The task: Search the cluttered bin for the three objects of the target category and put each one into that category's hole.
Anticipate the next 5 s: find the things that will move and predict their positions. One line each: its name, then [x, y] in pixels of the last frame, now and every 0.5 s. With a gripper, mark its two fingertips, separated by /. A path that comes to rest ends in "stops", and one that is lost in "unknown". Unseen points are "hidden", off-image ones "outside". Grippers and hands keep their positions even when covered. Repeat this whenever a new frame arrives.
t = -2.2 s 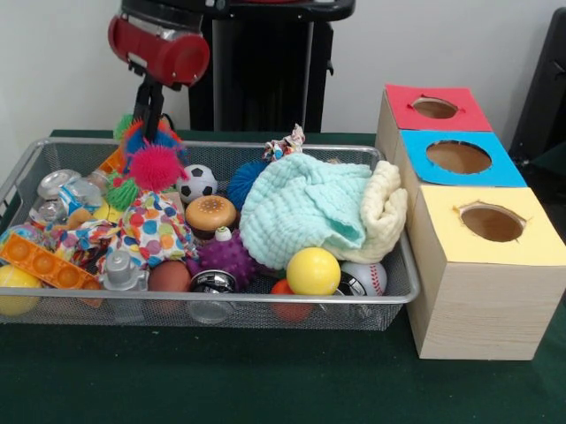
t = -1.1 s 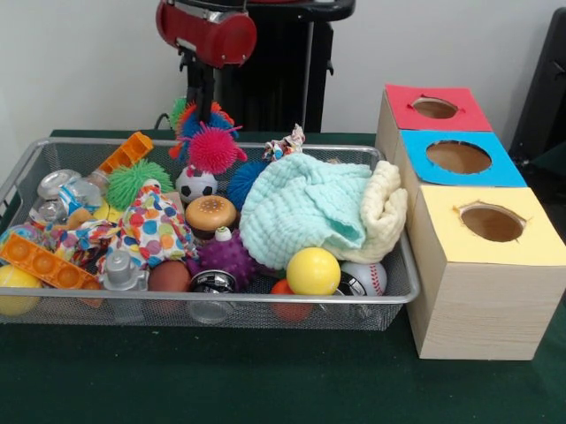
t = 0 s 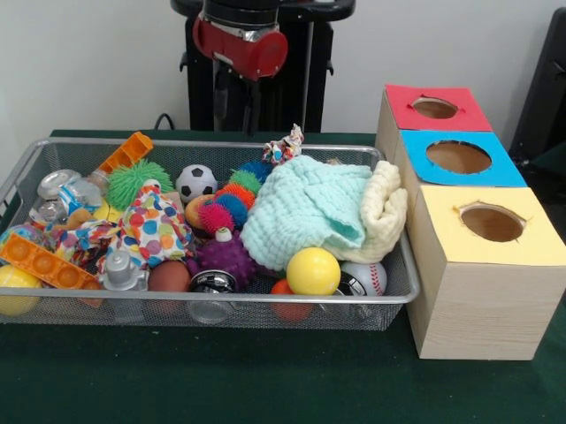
gripper: [241, 131]/[218, 118] [196, 149]/[175, 135] [155, 170]/[134, 154] [141, 197]/[121, 181] [121, 213]/[102, 198] [87, 201]/[70, 185] [76, 205]/[59, 190] [103, 225]/[86, 211] [127, 245]/[108, 231] [135, 259]/[112, 245] [113, 251]/[90, 236]

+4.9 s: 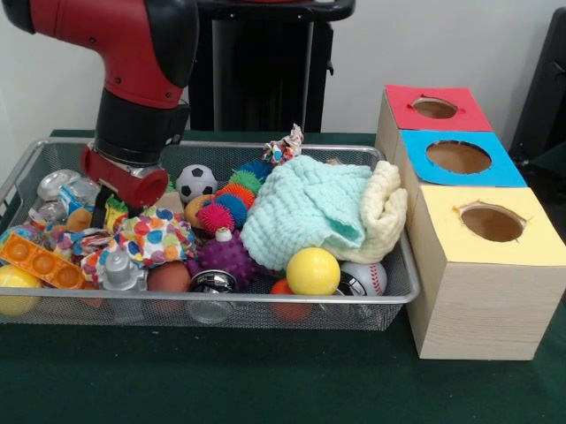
small tan plush monkey: [76, 227] [76, 227] [76, 227] [77, 227] [79, 229] [80, 231] [80, 233] [81, 234] [86, 232] [91, 231] [96, 215]
gripper: [116, 252]/[94, 238] [80, 232]/[58, 216] [40, 216]/[23, 199] [47, 224]/[32, 207] [69, 237]/[54, 220] [72, 243]/[57, 227] [73, 247]/[58, 230] [76, 250]/[63, 234] [92, 247]/[78, 231] [96, 242]/[94, 240] [99, 225]/[98, 224]

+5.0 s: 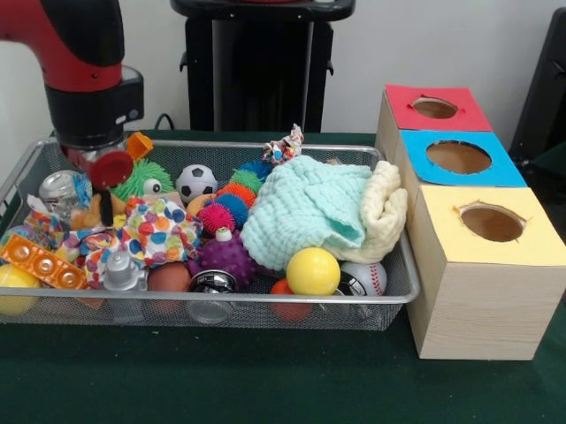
small tan plush monkey: [96, 215] [121, 162] [194, 130] [295, 95] [383, 69] [455, 54] [489, 68] [502, 76] [482, 61] [467, 49] [449, 53]
gripper: [99, 225]/[98, 224] [114, 171]/[112, 170] [187, 137]/[185, 136] [298, 100]/[296, 99] [373, 74]/[370, 73] [469, 54]/[466, 53] [514, 71]/[512, 70] [506, 78]/[504, 77] [485, 65]/[483, 64] [472, 49]/[470, 48] [453, 54]/[452, 53]

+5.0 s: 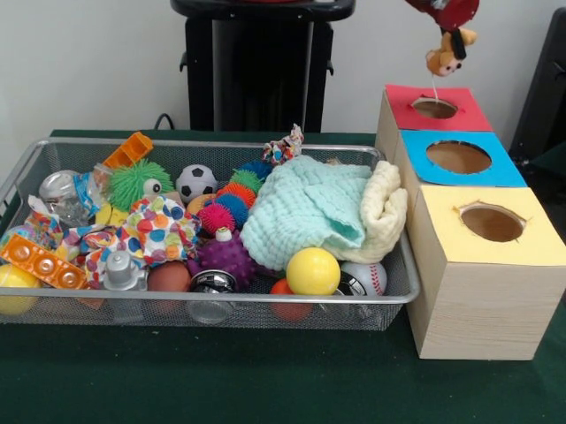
small tan plush monkey: [449, 53] [436, 77] [439, 89] [443, 91] [448, 92] [460, 88] [474, 87] [450, 95] [435, 110] [441, 116] [452, 109]
gripper: [453, 54]/[452, 53] [441, 76]/[439, 75] [445, 90]/[443, 89] [453, 92]/[441, 84] [466, 93]/[447, 82] [480, 89]/[459, 79] [491, 86]/[467, 77] [467, 93]/[443, 83] [442, 109]/[419, 97] [451, 124]/[427, 112] [468, 112]/[443, 100]

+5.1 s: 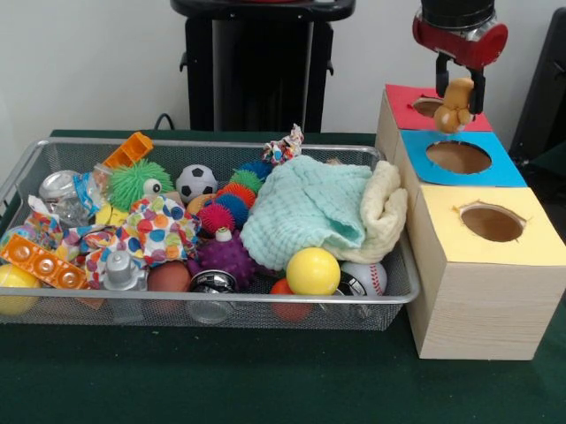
small tan plush monkey: [455, 107] [439, 109] [437, 110] [463, 112] [460, 113] [460, 113] [460, 113] [460, 114] [459, 117] [459, 123] [471, 119]
gripper: [468, 111]/[443, 100] [450, 110]/[427, 98] [446, 107]/[423, 94] [456, 88]/[434, 75] [466, 82]/[443, 70] [453, 78]/[447, 75] [454, 76]/[454, 76] [465, 87]/[465, 87] [461, 118]/[461, 118] [442, 145]/[442, 145] [449, 142]/[449, 142]

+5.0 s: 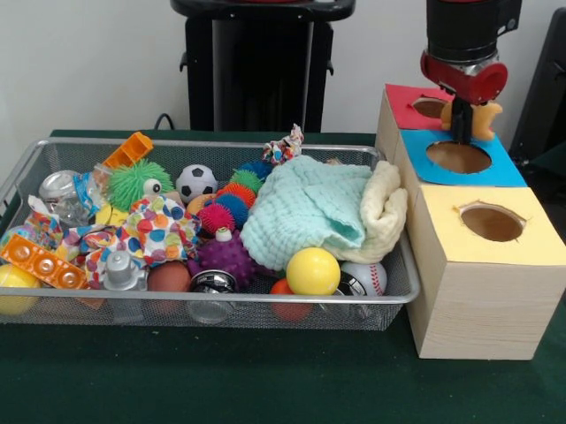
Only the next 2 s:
small tan plush monkey: [471, 119] [490, 104] [524, 183] hidden hidden
gripper: [452, 141]/[452, 141] [485, 125]/[485, 125] [490, 121]/[490, 121] [480, 114]/[480, 114] [445, 56]/[445, 56]

